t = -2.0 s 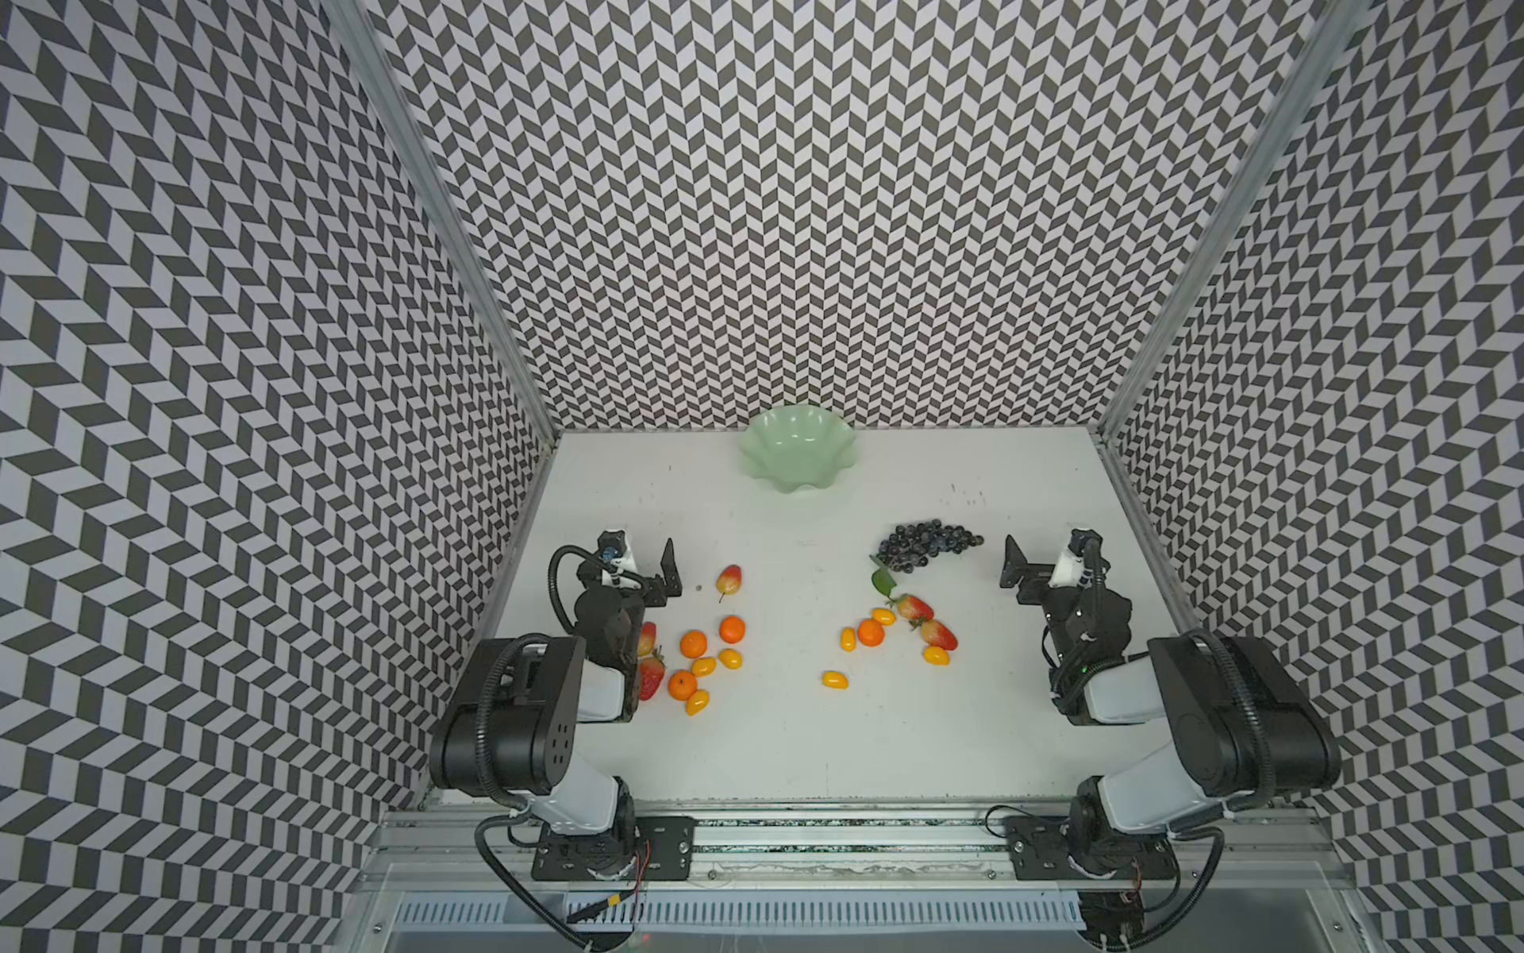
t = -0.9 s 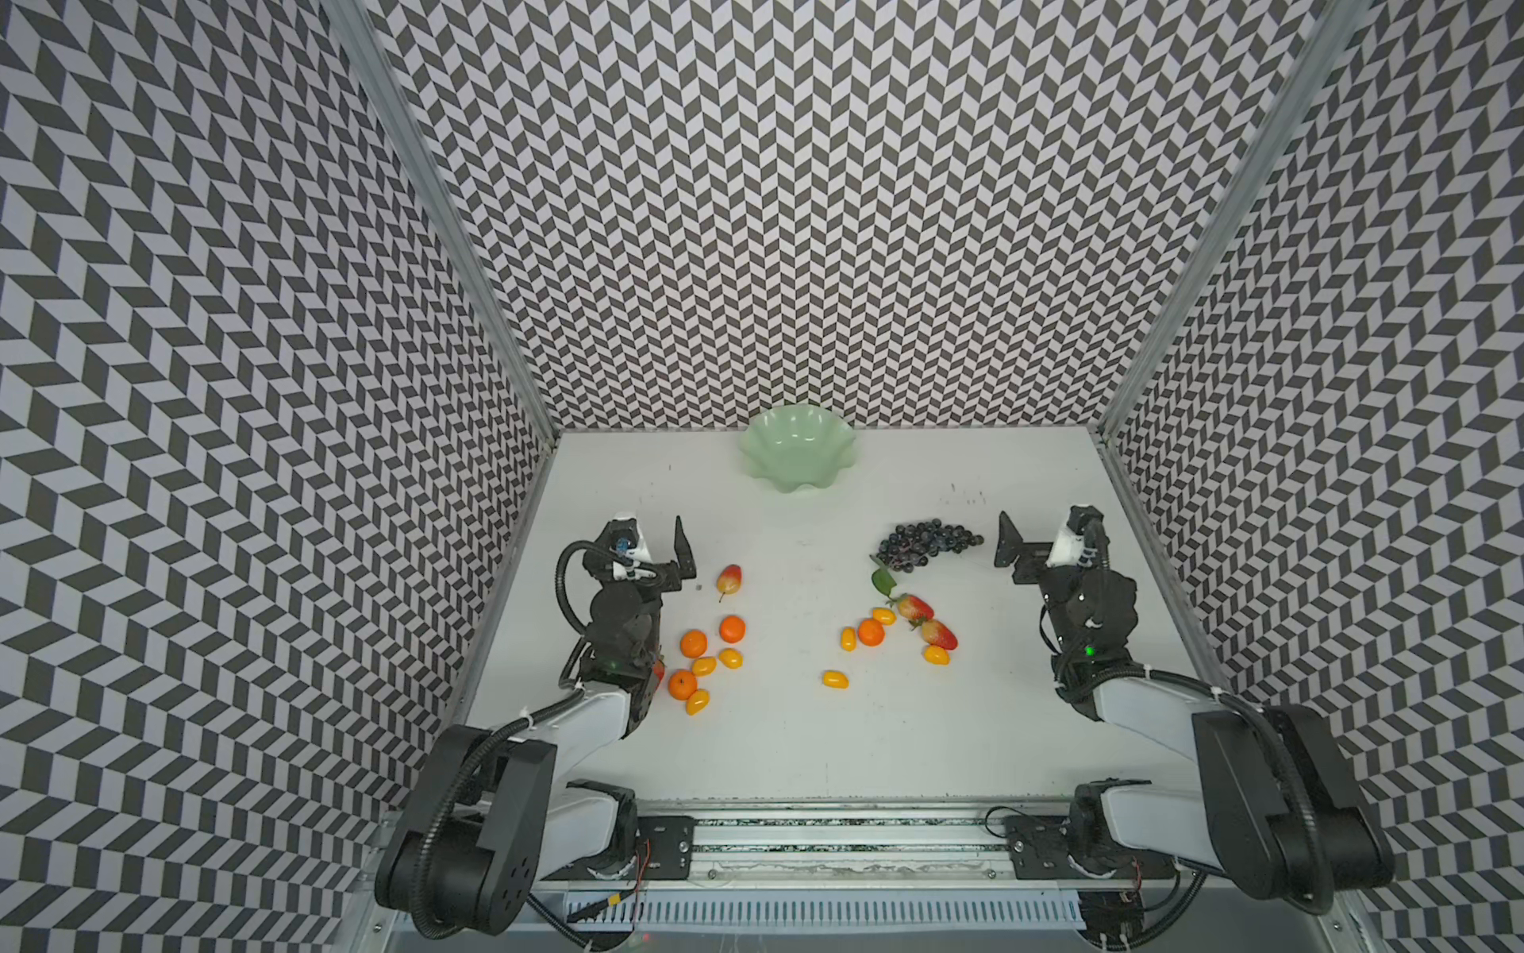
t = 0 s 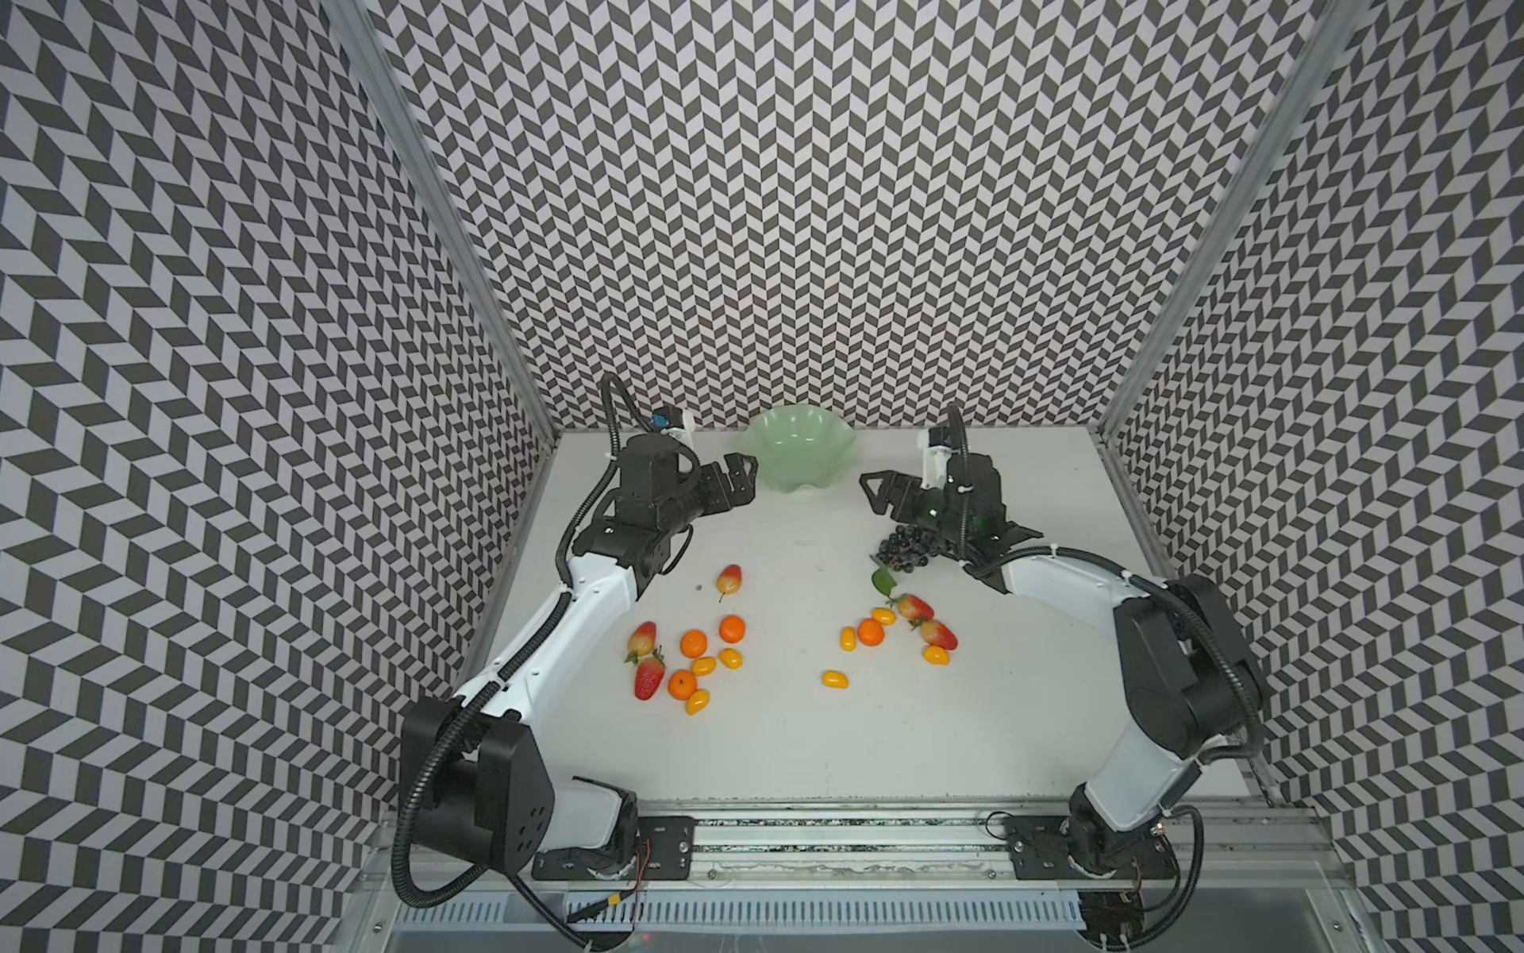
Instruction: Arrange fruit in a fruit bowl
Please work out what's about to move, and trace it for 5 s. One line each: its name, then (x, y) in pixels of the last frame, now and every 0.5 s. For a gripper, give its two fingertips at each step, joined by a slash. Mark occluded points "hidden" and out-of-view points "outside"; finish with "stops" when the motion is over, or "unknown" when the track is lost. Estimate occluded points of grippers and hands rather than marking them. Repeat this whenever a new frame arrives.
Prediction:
pale green scalloped bowl: (798, 446) (798, 446) (798, 446) (793, 443) (795, 449) (801, 490) (805, 527) (806, 544) stops
left gripper: (731, 455)/(757, 462) (760, 431)/(783, 446) (736, 438)/(757, 453) (724, 436)/(748, 453) (726, 438)/(750, 453) (743, 483)/(770, 495) (761, 525)/(789, 536) (776, 548)/(804, 559) (809, 569)/(836, 579) (847, 577)/(873, 587) (853, 568)/(879, 577)
right gripper: (860, 479)/(888, 472) (831, 469)/(855, 455) (824, 465)/(841, 450) (826, 465)/(836, 455) (830, 469)/(838, 459) (844, 506)/(851, 498) (851, 541)/(859, 534) (854, 548)/(869, 538) (891, 548)/(912, 529) (925, 562)/(946, 536) (917, 562)/(940, 536)

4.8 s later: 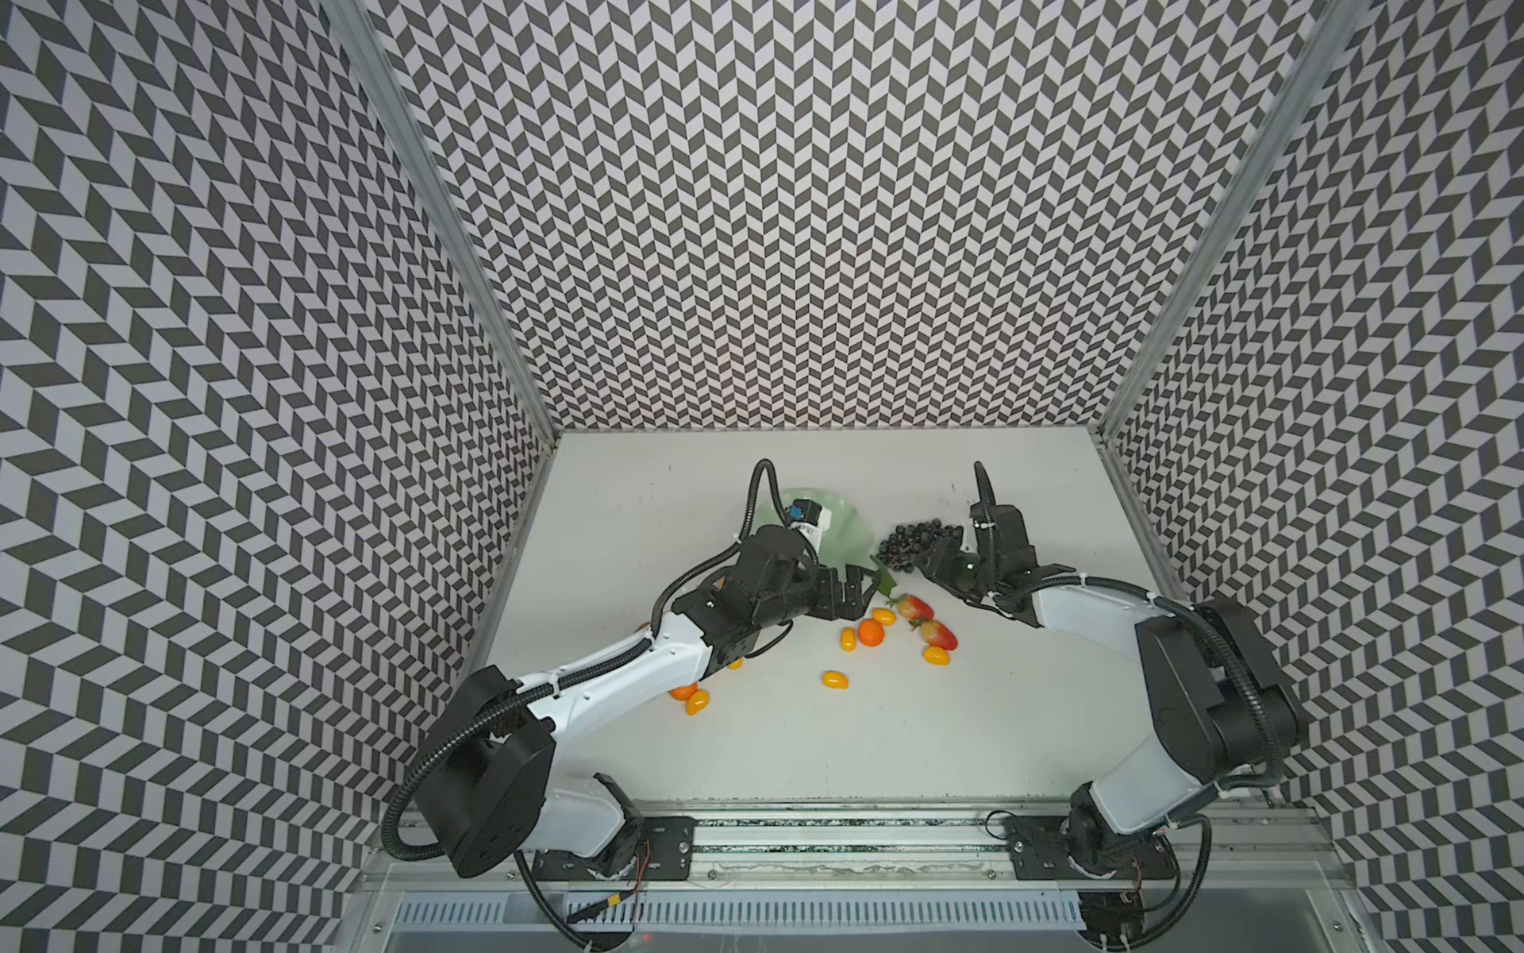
dark grape bunch with leaf: (919, 546) (919, 546) (919, 546) (919, 546) (919, 546) (919, 546) (927, 541) (933, 523) (925, 496) (929, 462) (863, 480)
left gripper: (853, 567)/(879, 577) (854, 569)/(880, 578) (855, 569)/(881, 579) (855, 569)/(881, 579) (855, 569)/(881, 579) (855, 568)/(881, 577) (846, 556)/(873, 565) (841, 531)/(869, 538) (851, 500)/(880, 509) (833, 474)/(864, 484) (768, 481)/(800, 488)
right gripper: (917, 562)/(941, 536) (917, 562)/(939, 536) (917, 560)/(936, 537) (920, 557)/(932, 541) (925, 555)/(931, 547) (928, 548)/(933, 541) (932, 528)/(937, 522) (935, 491)/(941, 486) (938, 437)/(945, 432) (938, 381)/(945, 376) (864, 414)/(871, 409)

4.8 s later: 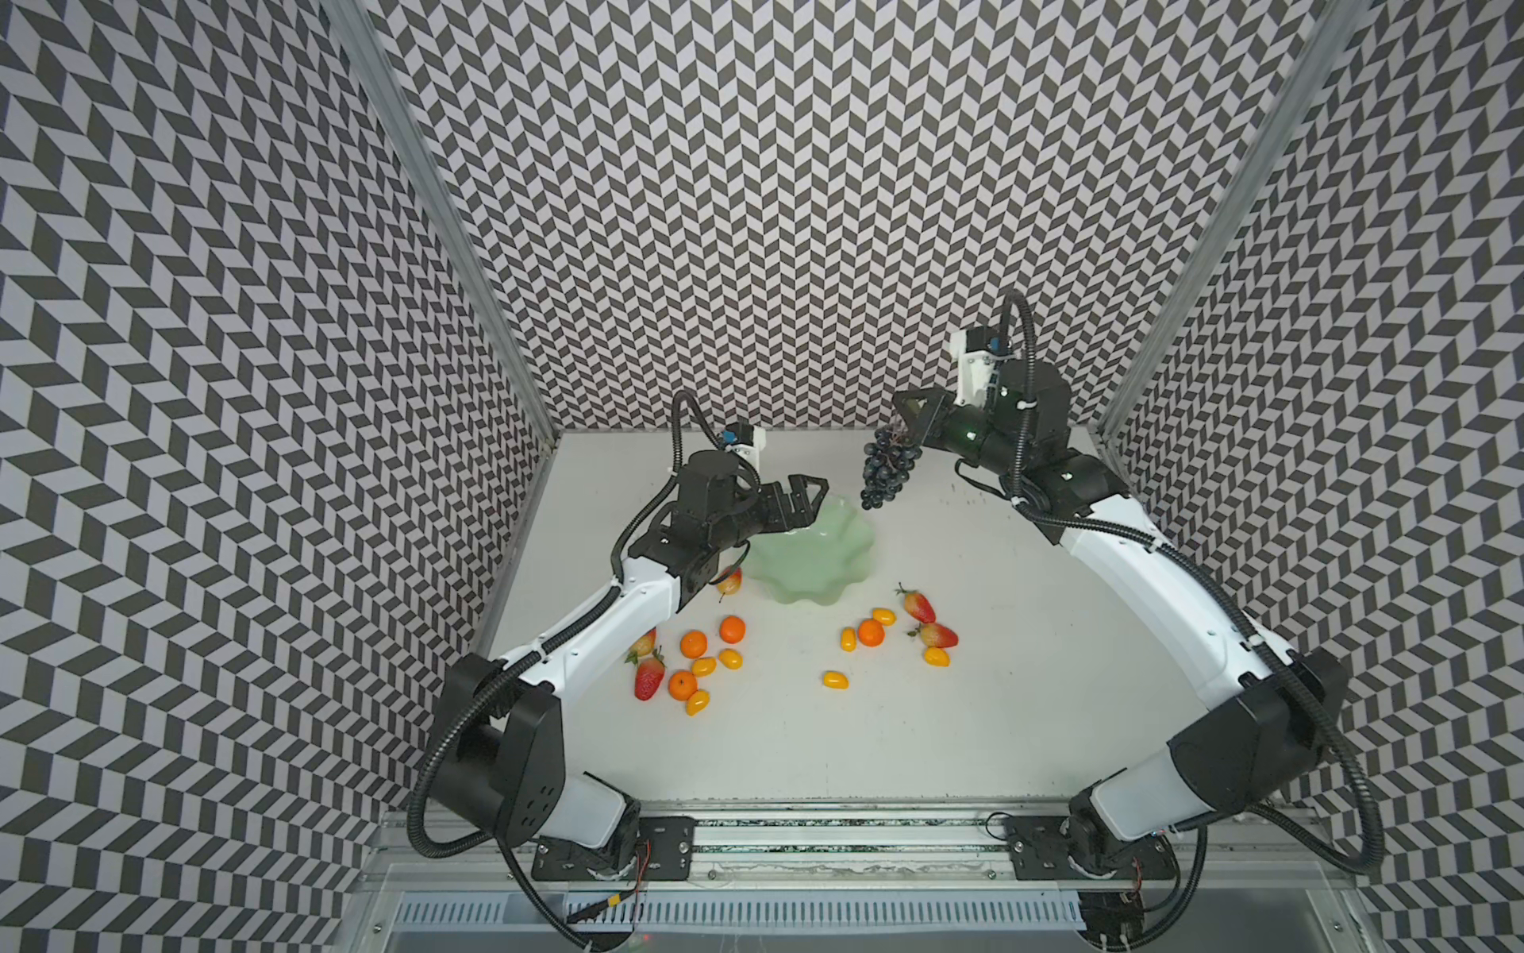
dark grape bunch with leaf: (891, 462) (822, 507) (793, 534) (805, 538) (810, 531) stops
left gripper: (798, 474)/(829, 484) (724, 491)/(757, 496) (721, 505)/(750, 510) (736, 512)/(764, 519) (764, 527)/(793, 538) (764, 529)/(793, 541) (760, 529)/(788, 538) (743, 552)/(771, 561) (702, 567)/(729, 574) (622, 557)/(653, 562) (588, 554)/(618, 561)
right gripper: (893, 398)/(900, 393) (822, 438)/(829, 434) (783, 472)/(791, 467) (791, 479)/(798, 474) (814, 476)/(822, 469) (814, 474)/(829, 462) (810, 472)/(831, 457) (816, 515)/(839, 500) (762, 594)/(784, 575) (683, 657)/(706, 635) (656, 664)/(677, 640)

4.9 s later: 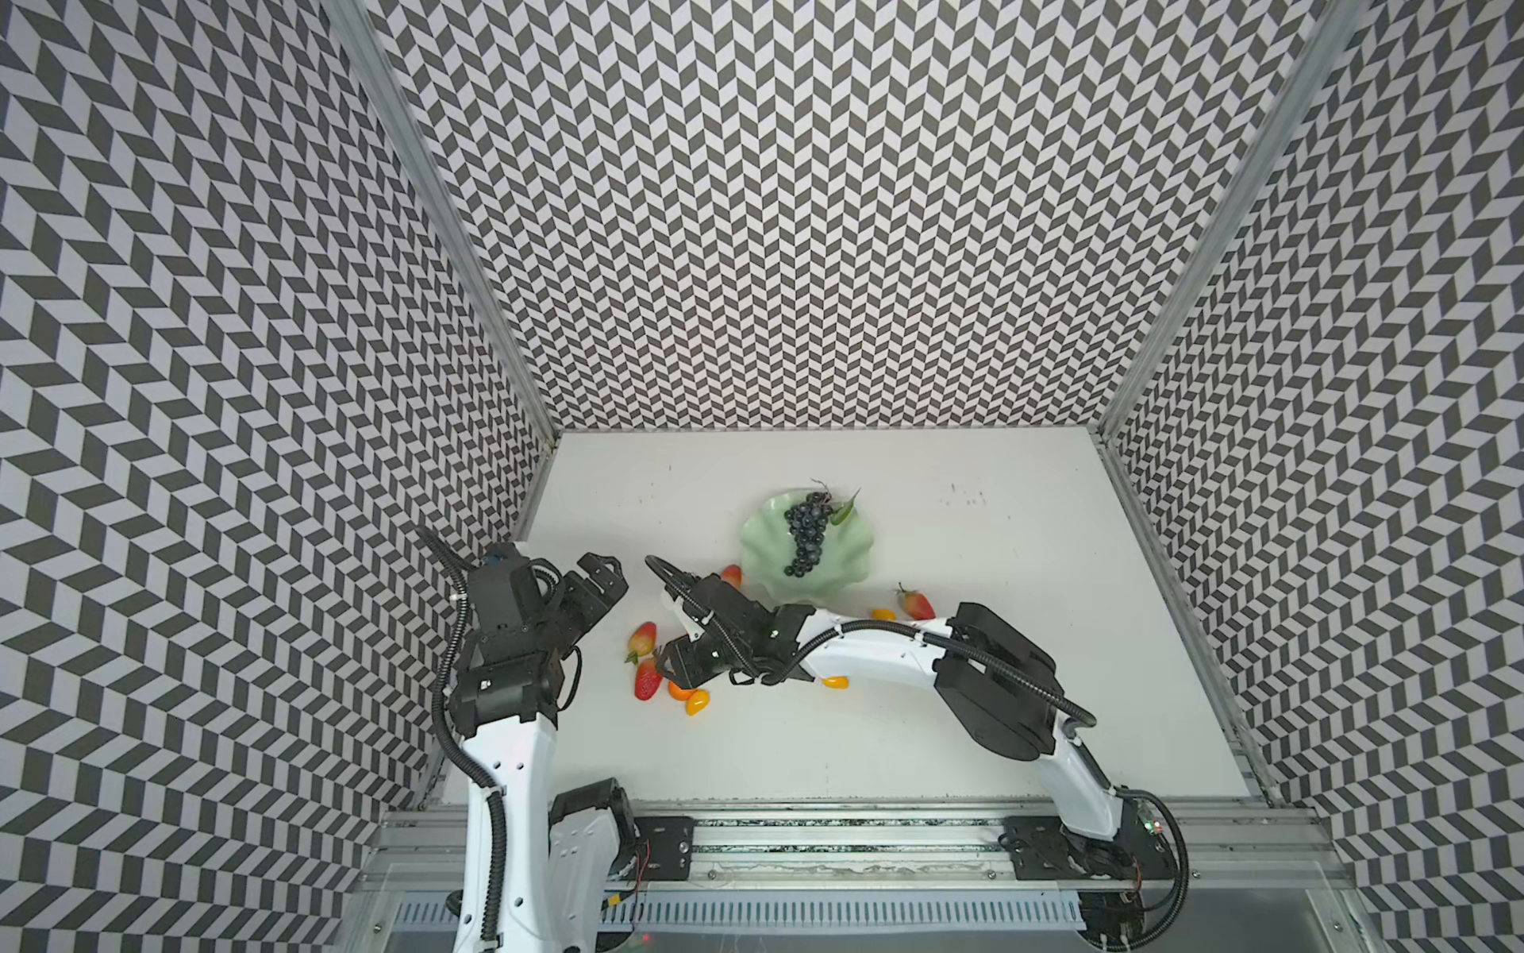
red strawberry: (648, 677) (648, 677) (648, 677) (650, 676) (662, 671) (674, 666) (696, 655) (757, 619) (819, 584) hidden hidden
left gripper: (588, 555)/(619, 562) (586, 550)/(617, 558) (586, 550)/(617, 558) (587, 550)/(618, 557) (594, 548)/(625, 556) (601, 547)/(633, 554) (620, 546)/(651, 553) (683, 546)/(715, 555) (745, 546)/(779, 558) (743, 539)/(775, 551) (740, 533)/(771, 545)
right gripper: (660, 665)/(681, 641) (645, 662)/(666, 639) (646, 662)/(663, 642) (649, 658)/(661, 647) (656, 650)/(668, 640) (663, 642)/(675, 634) (682, 630)/(694, 622) (746, 598)/(758, 590) (810, 567)/(822, 558) (817, 557)/(829, 548) (824, 547)/(836, 539)

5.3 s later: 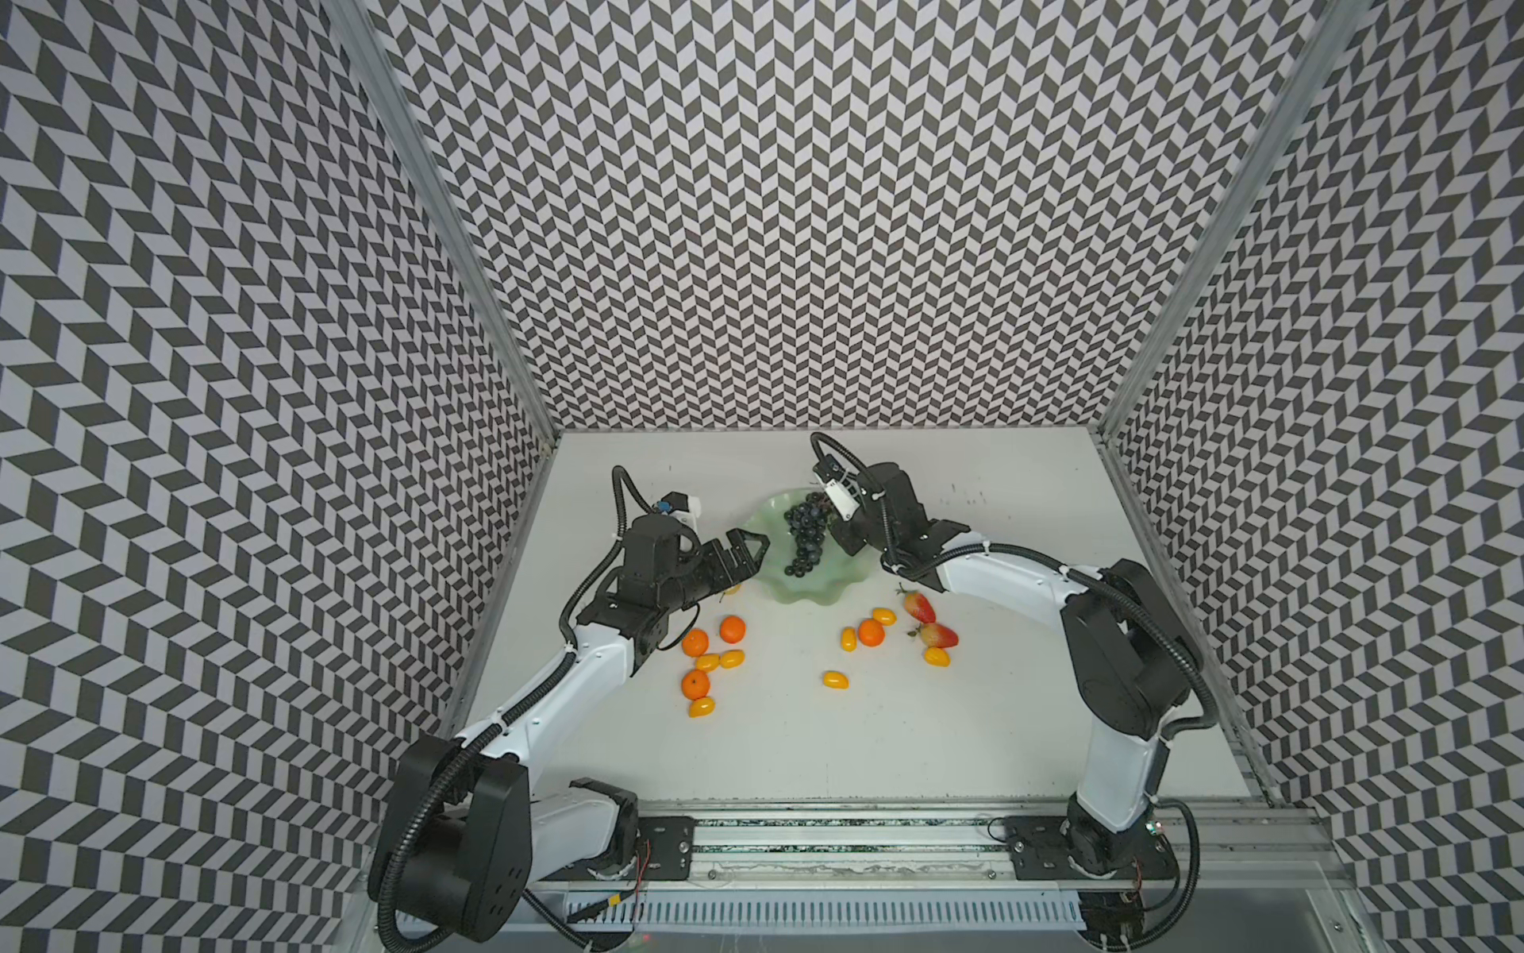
left gripper: (738, 529)/(769, 541) (738, 537)/(770, 548) (738, 546)/(771, 554) (748, 559)/(781, 566) (795, 591)/(827, 598) (834, 617)/(865, 625) (836, 617)/(867, 627) (836, 617)/(867, 627) (835, 617)/(866, 626) (833, 617)/(864, 624) (815, 592)/(845, 600)
right gripper: (829, 541)/(841, 534) (823, 549)/(836, 540) (817, 558)/(830, 547) (819, 570)/(835, 557) (855, 595)/(876, 580) (887, 619)/(914, 604) (899, 635)/(926, 620) (905, 641)/(930, 627) (910, 644)/(929, 632) (914, 646)/(926, 636) (905, 611)/(917, 603)

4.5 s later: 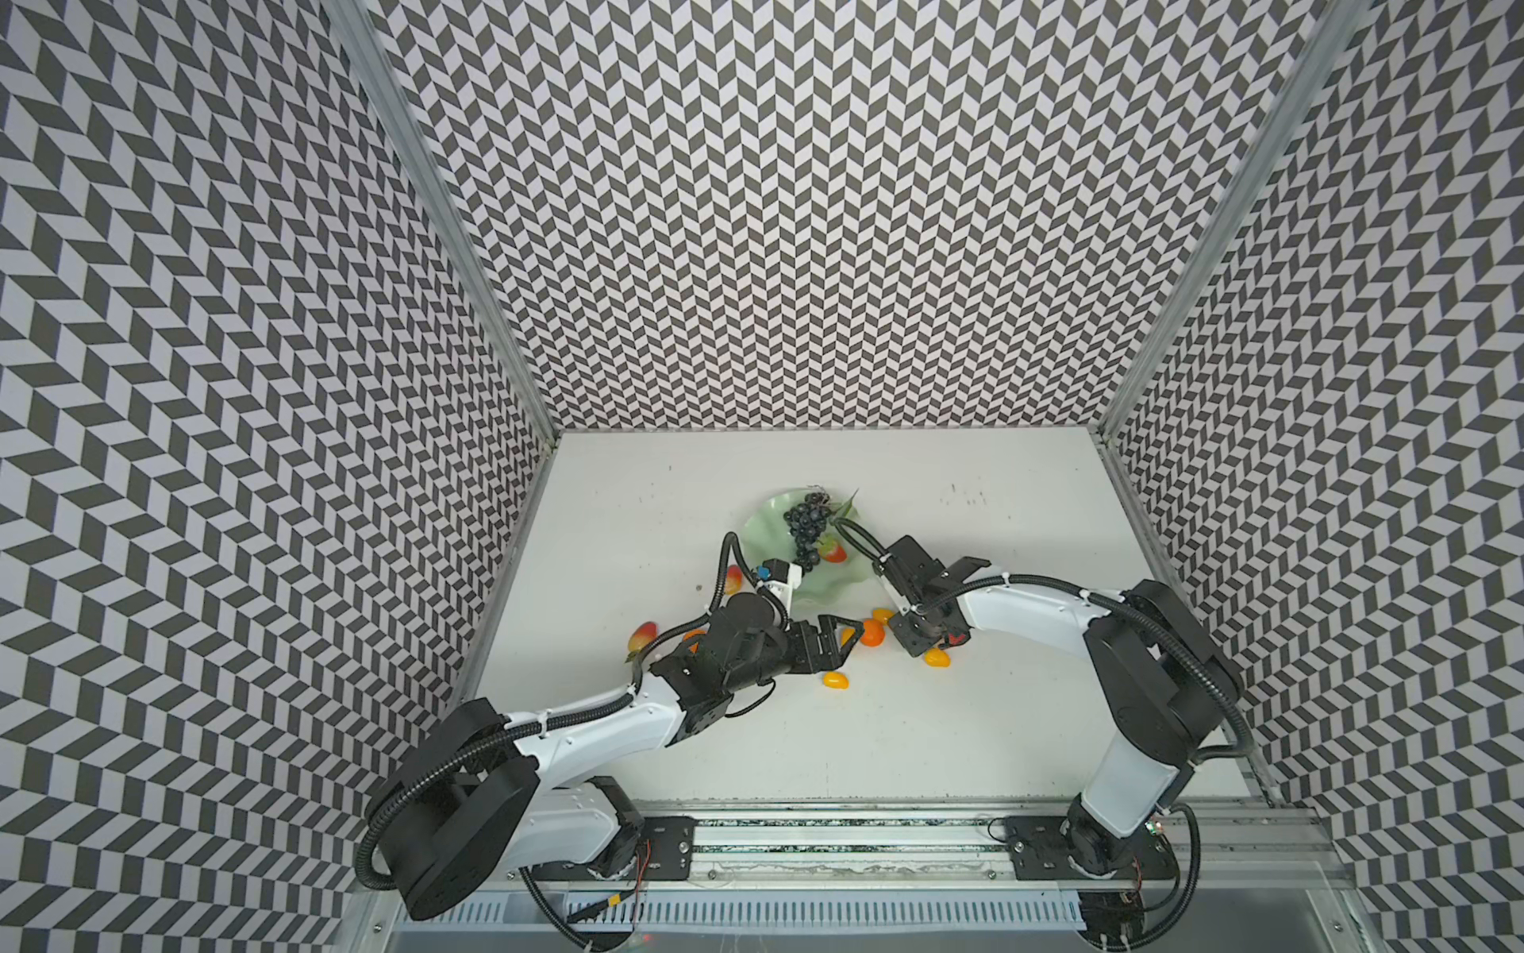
red strawberry: (945, 636) hidden hidden hidden hidden hidden hidden hidden hidden (817, 574) (817, 574)
left gripper: (833, 617)/(864, 624) (815, 592)/(845, 600) (797, 567)/(825, 577) (785, 549)/(816, 558) (775, 542)/(807, 554) (770, 541)/(801, 553) (766, 547)/(797, 557) (781, 563)/(812, 574) (809, 585)/(839, 596) (835, 598)/(863, 611) (856, 598)/(882, 612)
right gripper: (914, 646)/(926, 636) (905, 611)/(917, 603) (895, 576)/(907, 569) (864, 545)/(876, 536) (848, 542)/(860, 532) (840, 546)/(852, 537) (832, 557)/(849, 544) (845, 566)/(865, 553) (872, 573)/(894, 560) (890, 582)/(913, 569) (894, 595)/(916, 581)

